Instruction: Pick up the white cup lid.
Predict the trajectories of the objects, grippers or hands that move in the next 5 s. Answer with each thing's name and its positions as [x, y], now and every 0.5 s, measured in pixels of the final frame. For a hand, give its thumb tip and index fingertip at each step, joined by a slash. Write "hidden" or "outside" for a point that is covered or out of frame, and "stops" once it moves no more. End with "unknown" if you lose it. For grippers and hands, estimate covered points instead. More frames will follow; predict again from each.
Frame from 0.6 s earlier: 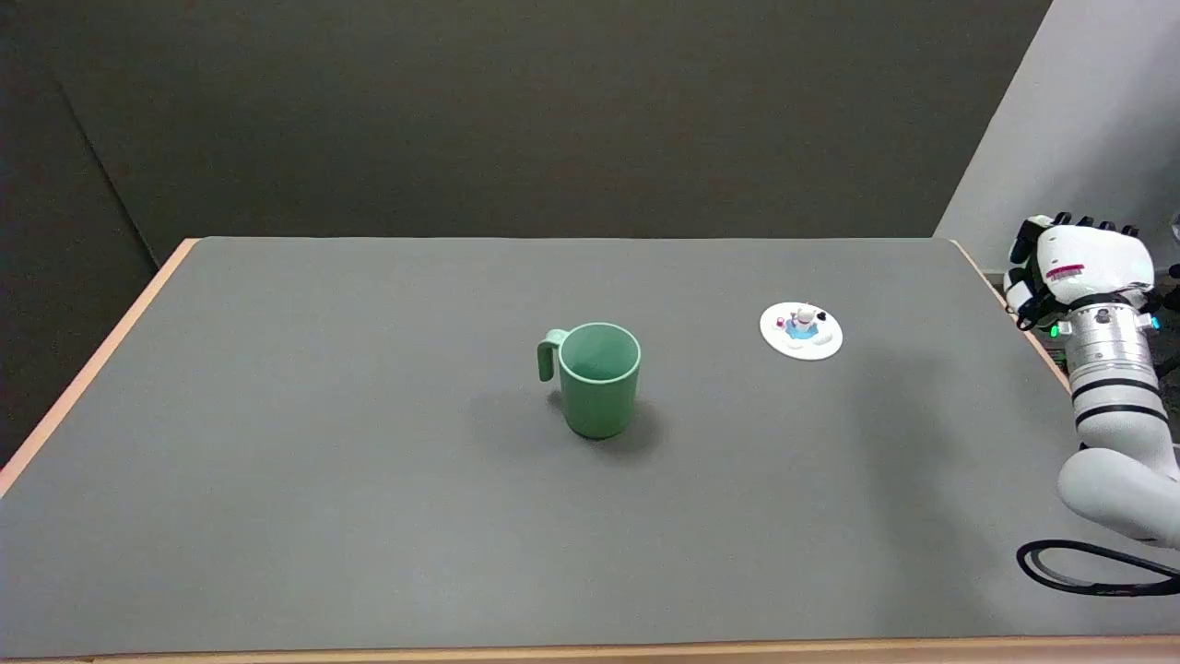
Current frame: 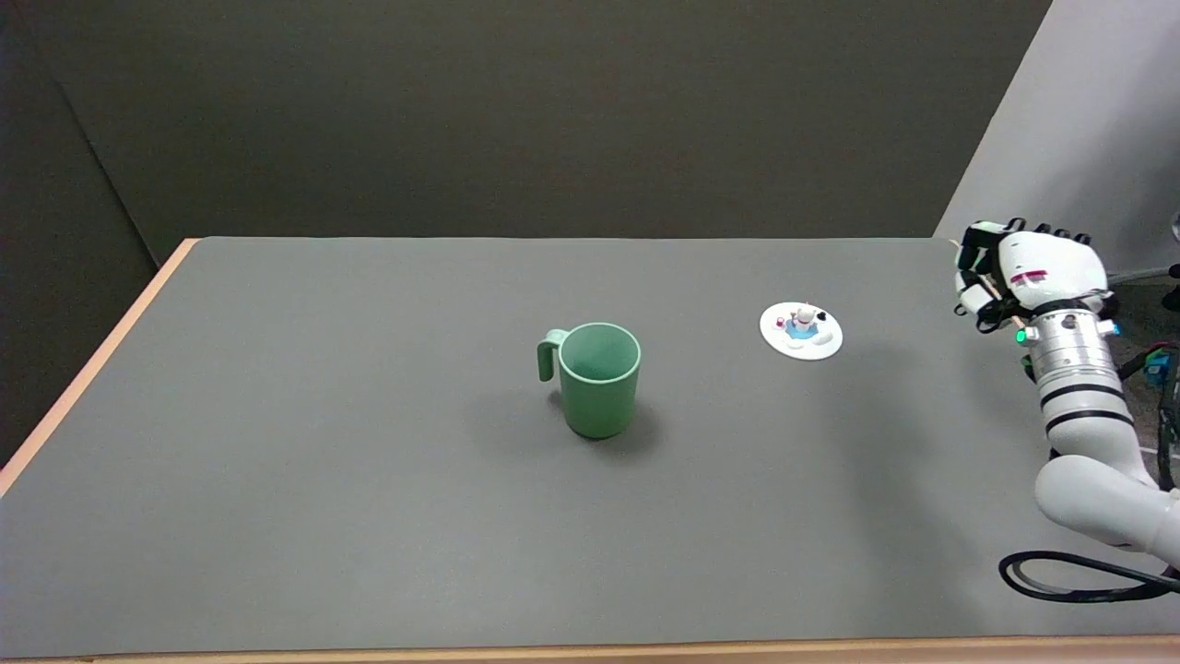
white five-fingered robot hand: [961, 278]/[961, 264] [910, 277]/[903, 245] [865, 278]/[852, 230] [839, 283]/[826, 225] [818, 288]/[804, 224] [812, 291]/[793, 239] [811, 297]/[790, 249] [811, 305]/[788, 257] [808, 314]/[784, 266] [808, 320]/[784, 275] [808, 326]/[784, 284]

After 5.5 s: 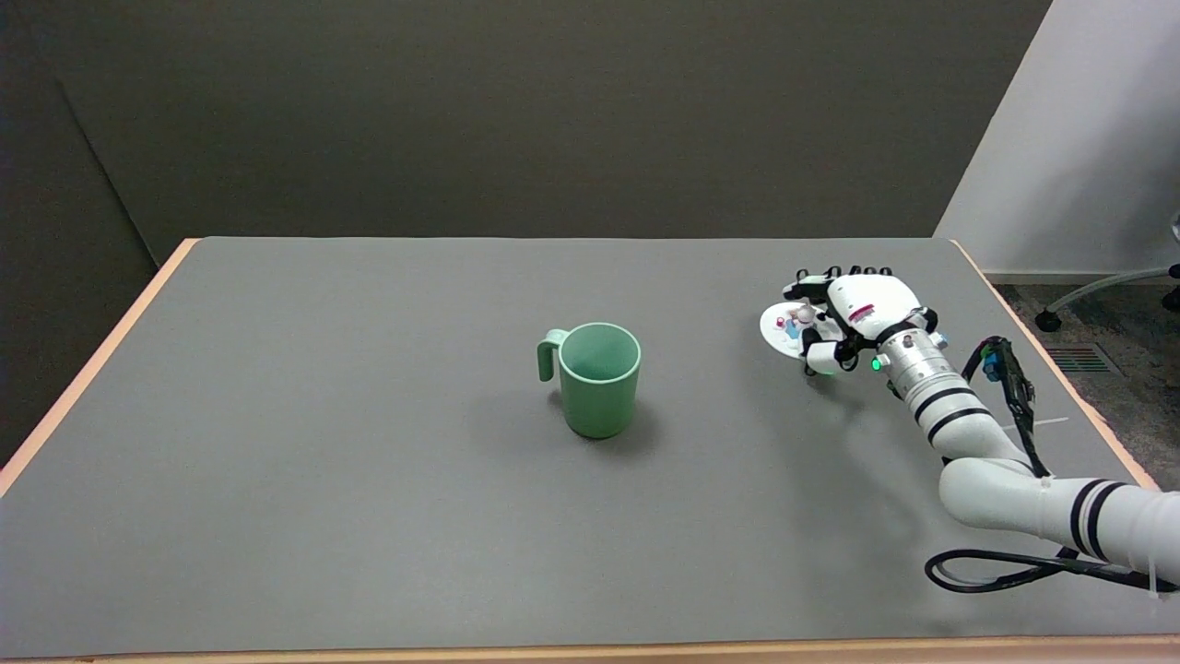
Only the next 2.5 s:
white cup lid: [800, 330] [800, 330] [802, 331] [795, 326] [784, 315] [774, 306]
white five-fingered robot hand: [808, 332]/[784, 293] [806, 332]/[784, 301] [806, 329]/[794, 311] [798, 323]/[792, 309] [786, 314]/[782, 298] [776, 306]/[774, 290]

